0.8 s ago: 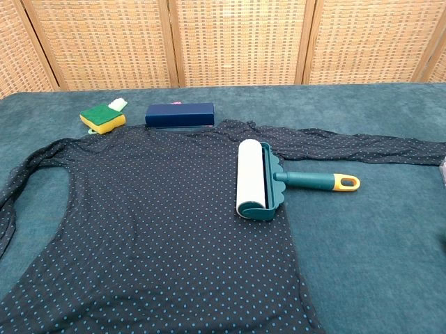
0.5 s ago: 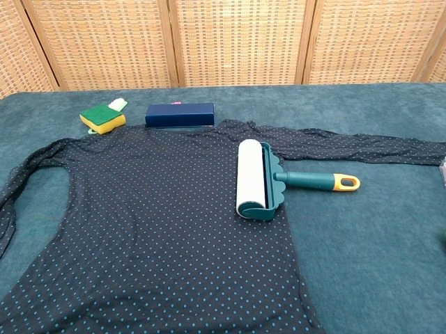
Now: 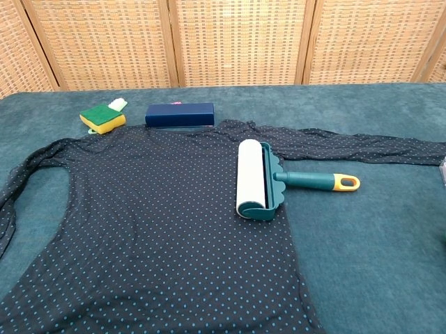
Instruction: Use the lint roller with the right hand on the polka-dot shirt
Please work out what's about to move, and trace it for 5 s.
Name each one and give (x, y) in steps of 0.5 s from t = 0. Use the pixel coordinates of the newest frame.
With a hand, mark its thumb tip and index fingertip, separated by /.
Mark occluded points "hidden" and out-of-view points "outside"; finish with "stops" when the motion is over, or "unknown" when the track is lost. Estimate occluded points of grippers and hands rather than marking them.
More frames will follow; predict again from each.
teal lint roller: (278, 180) (278, 180) (278, 180) (278, 180) (277, 182) (283, 168) (280, 166) (253, 186) (218, 209) (244, 192) (255, 185)
right robot hand: outside (340, 168)/(307, 111) (323, 178)/(299, 141) (306, 187)/(291, 167) (298, 191)/(286, 173) (303, 168)/(290, 153) (301, 161)/(286, 147) (273, 181)/(257, 168) (235, 202)/(217, 192) (259, 185)/(242, 176) (271, 178)/(253, 169)

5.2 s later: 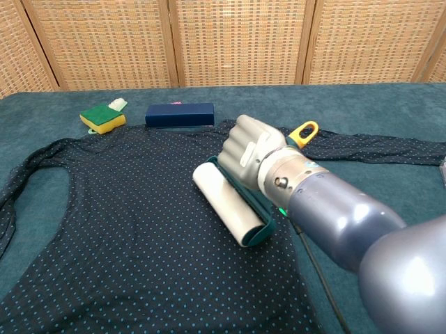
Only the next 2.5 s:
teal lint roller: (248, 189) (211, 216) (229, 207) (296, 173) (294, 181) (294, 181)
right robot hand: (264, 184)/(246, 175) (225, 210)/(207, 199) (244, 201)/(225, 190) (311, 169)/(296, 159) (347, 152)/(284, 92) (424, 90)/(413, 77)

